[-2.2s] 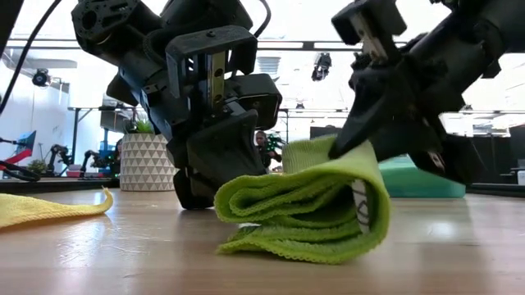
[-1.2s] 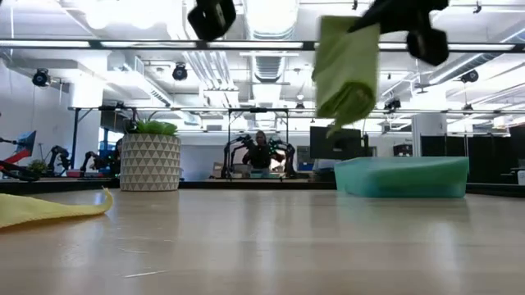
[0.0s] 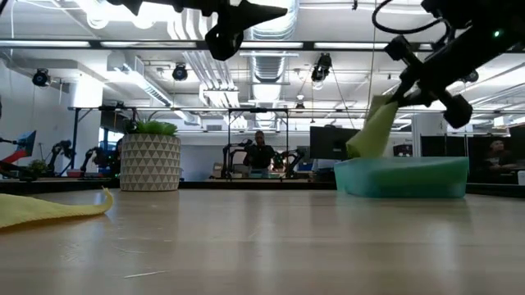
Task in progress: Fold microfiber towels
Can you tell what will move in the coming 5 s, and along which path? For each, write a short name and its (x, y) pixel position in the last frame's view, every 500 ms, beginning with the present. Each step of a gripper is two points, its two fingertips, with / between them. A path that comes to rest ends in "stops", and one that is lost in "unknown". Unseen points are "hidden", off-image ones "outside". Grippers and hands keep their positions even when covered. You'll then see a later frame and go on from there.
green microfiber towel: (372, 131) (365, 135) (347, 145) (339, 151) (343, 154) (362, 161) (392, 170) (412, 176) (418, 176) stops
robot's left gripper: (285, 12)/outside (285, 18)/outside (285, 25)/outside (284, 26)/(289, 1) (284, 29)/(289, 4) (285, 33)/(290, 8) (289, 43)/(295, 18) stops
robot's right gripper: (387, 106)/(387, 106) (381, 115)/(381, 115) (349, 116)/(349, 116) (336, 109)/(337, 109) (341, 138)/(341, 138) (376, 149)/(376, 149) (394, 160)/(395, 161) (401, 176)/(403, 176) (397, 167)/(413, 168) (377, 152)/(390, 154) (374, 171)/(374, 171)

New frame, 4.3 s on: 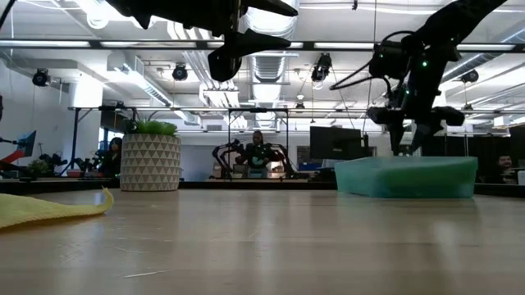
yellow microfiber towel: (37, 210) (37, 210) (37, 210) (37, 210) (37, 210) (37, 210) (37, 210) (37, 210) (37, 210) (57, 205) (144, 216)
robot's left gripper: (289, 43)/(295, 18) (289, 43)/(295, 18) (289, 43)/(295, 18) (289, 43)/(295, 18) (289, 42)/(295, 17) (289, 32)/(294, 5) (137, 37)/outside (88, 128)/(68, 105) (118, 198)/(90, 193) (118, 189)/(116, 189) (256, 170)/(256, 170)
robot's right gripper: (395, 152)/(411, 152) (376, 176)/(377, 176) (395, 161)/(395, 161) (405, 165)/(405, 165) (398, 159)/(398, 159) (375, 139)/(376, 139) (370, 101)/(370, 101) (375, 115)/(375, 115) (375, 104)/(375, 104) (378, 97)/(378, 97) (377, 90)/(377, 90)

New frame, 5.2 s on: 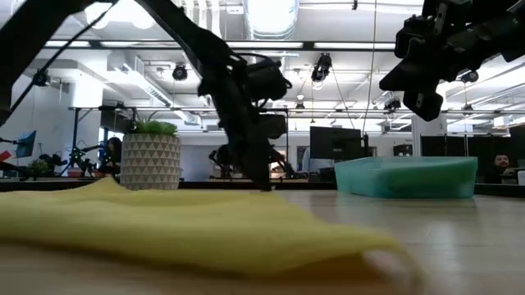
yellow microfiber towel: (193, 226) (291, 188) (321, 195) (323, 198) (323, 198) (321, 196) (320, 197) (320, 197) (320, 197) (316, 196) (315, 195)
robot's left gripper: (266, 187)/(266, 187) (308, 128)/(308, 128) (296, 82)/(297, 80) (295, 127)/(294, 126) (291, 164)/(281, 174) (291, 174)/(284, 183) (284, 137)/(284, 137) (284, 149)/(284, 149) (287, 173)/(278, 180) (288, 182)/(279, 189) (278, 178)/(270, 184)
robot's right gripper: (380, 87)/(380, 87) (379, 85)/(379, 85) (370, 79)/(370, 79) (363, 64)/(363, 64) (373, 57)/(373, 57) (374, 56)/(374, 56) (363, 49)/(363, 50) outside/(334, 22) outside outside outside/(344, 5)

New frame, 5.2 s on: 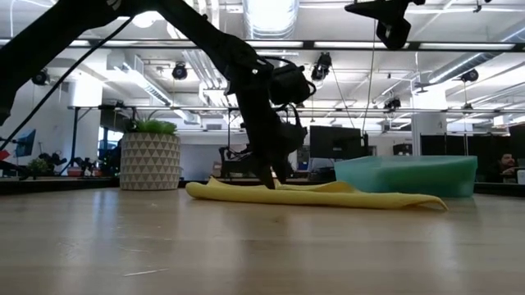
yellow microfiber towel: (315, 195) (315, 195) (315, 196) (315, 196) (313, 196) (307, 174) (300, 153) (274, 134) (263, 106) (266, 80) (262, 68)
robot's left gripper: (279, 182)/(271, 188) (269, 189)/(269, 189) (290, 162)/(290, 162) (285, 173)/(285, 176) (276, 191)/(278, 195) (280, 160)/(280, 160) (285, 92)/(285, 92) (267, 50)/(267, 50) (266, 21)/(266, 21) outside outside
robot's right gripper: outside/(345, 9) outside/(348, 18) outside/(349, 16) outside/(349, 16) outside/(349, 16) outside/(349, 16) (328, 36)/(331, 58) (325, 36)/(331, 54) (323, 48)/(332, 67) (291, 33)/(301, 51) (307, 16)/(307, 16)

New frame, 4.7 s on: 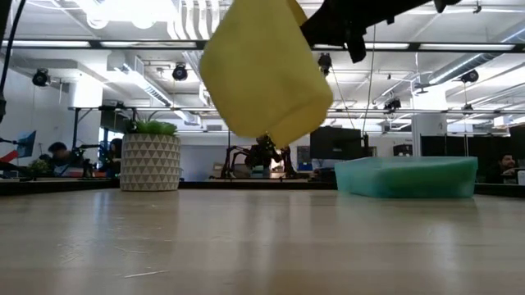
yellow microfiber towel: (265, 72) (259, 66) (253, 61) (242, 36) (235, 12) hidden hidden hidden (337, 21) (423, 69) (304, 78)
robot's right gripper: (295, 35)/(298, 40) (308, 11)/(308, 11) outside (315, 1)/(317, 12) outside/(296, 2) outside outside outside outside outside outside

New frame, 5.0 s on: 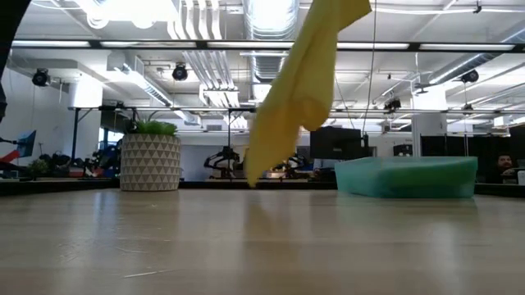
yellow microfiber towel: (304, 78) (349, 70) (311, 67) (347, 70) (348, 76) (336, 68) (372, 67) (392, 74) (386, 74) stops
robot's left gripper: outside outside outside outside outside outside (324, 6)/outside outside (327, 1)/outside outside outside

